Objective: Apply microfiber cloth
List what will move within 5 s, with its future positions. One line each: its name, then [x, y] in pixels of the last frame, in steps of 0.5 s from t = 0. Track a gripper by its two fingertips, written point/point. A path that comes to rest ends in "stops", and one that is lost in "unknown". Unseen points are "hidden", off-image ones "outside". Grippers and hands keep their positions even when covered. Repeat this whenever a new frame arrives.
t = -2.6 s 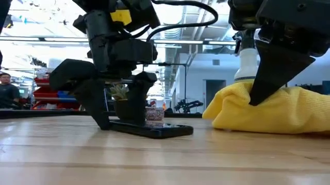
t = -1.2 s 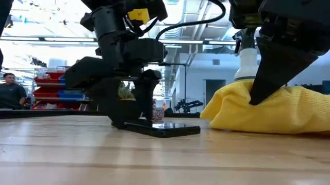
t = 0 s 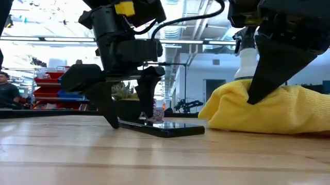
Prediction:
black smartphone: [160, 128] [156, 127] [152, 126] [149, 126] [148, 126] [147, 125] [151, 126] [152, 127] [142, 124] stops
left gripper: [115, 128]/[150, 118] [113, 127]/[143, 119] [111, 125]/[136, 120] [109, 123]/[131, 120] [106, 117]/[137, 114] [103, 118]/[139, 114] [102, 126]/[137, 119] [101, 123]/[137, 119] [104, 114]/[139, 112] [112, 115]/[139, 114] [117, 124]/[136, 120]

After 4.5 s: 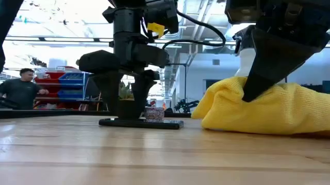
black smartphone: [141, 124] [142, 124] [142, 124] [142, 126] [142, 127] [145, 126] [146, 126] [146, 126] [145, 125] [157, 125] [169, 125]
yellow microfiber cloth: [268, 108] [267, 107] [267, 105] [264, 87] [261, 82] stops
left gripper: [112, 115]/[139, 114] [117, 124]/[136, 120] [117, 124]/[134, 120] [135, 99]/[141, 96] [112, 98]/[131, 99] [108, 108]/[135, 108] [113, 120]/[144, 117] [119, 127]/[148, 123] [119, 126]/[146, 122] [125, 126]/[150, 122] [134, 125]/[155, 122]
right gripper: [245, 102]/[249, 98] [245, 101]/[249, 97] [248, 98]/[252, 94] [252, 54]/[256, 50] [247, 43]/[251, 39] [245, 44]/[249, 40] stops

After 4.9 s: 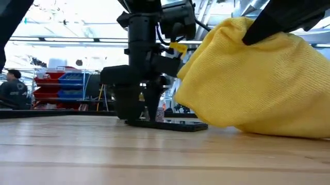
black smartphone: [167, 125] [176, 125] [181, 123] [173, 122] [140, 124] [116, 123] [111, 123] [108, 123] [112, 122] [117, 120] [122, 118]
yellow microfiber cloth: [259, 83] [259, 81] [265, 76] [276, 72] [289, 67] [285, 69] [285, 69] [285, 68] [284, 68] stops
left gripper: [131, 125]/[153, 122] [140, 127]/[159, 121] [147, 127]/[161, 121] [151, 124]/[158, 119] [135, 118]/[144, 113] [119, 115]/[138, 114] [102, 109]/[124, 109] [83, 119]/[109, 117] [84, 123]/[110, 120] [90, 123]/[114, 121] [96, 124]/[119, 121]
right gripper: [244, 45]/[249, 41] [244, 40]/[249, 37] [252, 32]/[256, 29] [268, 23]/[272, 20] [287, 11]/[291, 7] [280, 16]/[284, 12] [278, 16]/[283, 13] [278, 16]/[282, 12] [279, 14]/[283, 10] [279, 11]/[283, 8] [280, 9]/[284, 6]

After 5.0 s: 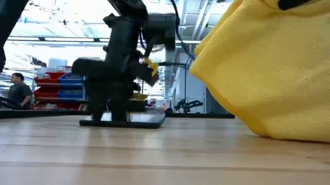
black smartphone: [122, 118] [129, 125] [129, 125] [129, 125] [129, 125] [134, 125] [149, 125] [136, 117] [124, 110] [114, 107] [114, 118]
yellow microfiber cloth: [283, 67] [272, 69] [268, 94] [269, 112] [271, 121] stops
left gripper: [96, 124]/[119, 121] [121, 91]/[125, 89] [92, 109]/[101, 106] [89, 94]/[95, 91] [67, 110]/[78, 106] [77, 127]/[92, 119] [106, 124]/[112, 120] [98, 105]/[103, 102] [90, 87]/[94, 84] [83, 75]/[87, 73] [80, 89]/[84, 87]
right gripper: [280, 9]/[284, 6] [265, 10]/[269, 8] [251, 48]/[250, 45] [243, 54]/[228, 53] [155, 65]/[157, 60] [155, 116]/[151, 113] [142, 106]/[154, 122] [141, 107]/[147, 114] [141, 109]/[141, 107] [155, 112]/[148, 102] [228, 121]/[210, 109]

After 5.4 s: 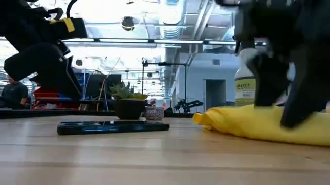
black smartphone: [113, 127] [113, 127] [113, 127] [115, 126] [110, 126] [110, 126] [111, 126] [112, 126] [110, 127] [101, 127] [109, 126]
yellow microfiber cloth: [271, 124] [258, 116] [134, 98] [126, 109] [128, 98] [139, 105] [113, 110] [148, 111] [144, 112] [142, 80] [169, 109]
left gripper: [77, 101]/[81, 98] [91, 100]/[97, 96] [69, 119]/[80, 115] [75, 122]/[82, 119] [71, 123]/[75, 121] [70, 123]/[74, 121] [69, 123]/[74, 120] [72, 123]/[76, 121] [60, 124]/[65, 122] [68, 99]/[73, 96] [65, 122]/[72, 119]
right gripper: [286, 127]/[260, 114] [238, 123]/[242, 115] [124, 97]/[129, 94] [109, 117]/[114, 112] [114, 98]/[120, 96] [125, 108]/[130, 104] [96, 114]/[102, 110] [136, 116]/[141, 112] [129, 118]/[135, 113] [135, 71]/[141, 67] [156, 115]/[161, 110]

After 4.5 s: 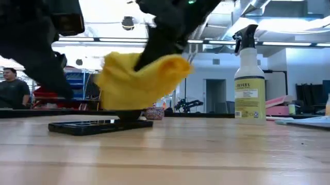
black smartphone: [101, 127] [109, 126] [121, 125] [120, 125] [120, 125] [120, 125] [123, 125] [126, 125] [127, 127] [123, 130] [128, 131]
yellow microfiber cloth: [142, 80] [169, 109] [158, 103] [178, 98] [201, 101] [224, 105] [178, 109] [151, 111] [151, 110] [138, 105] [166, 108]
left gripper: [68, 99]/[73, 96] [65, 122]/[72, 119] [83, 122]/[89, 119] [91, 112]/[100, 109] [92, 118]/[109, 115] [92, 125]/[118, 122] [99, 126]/[121, 122] [101, 128]/[122, 123] [92, 130]/[120, 124] [74, 134]/[117, 126] [81, 135]/[118, 126]
right gripper: [135, 71]/[141, 67] [156, 115]/[161, 110] [150, 103]/[155, 99] [166, 96]/[171, 92] [181, 101]/[185, 97] [195, 107]/[200, 102] [157, 111]/[163, 107] [136, 115]/[142, 111] [136, 117]/[142, 113] [120, 113]/[126, 108] [143, 116]/[149, 112]

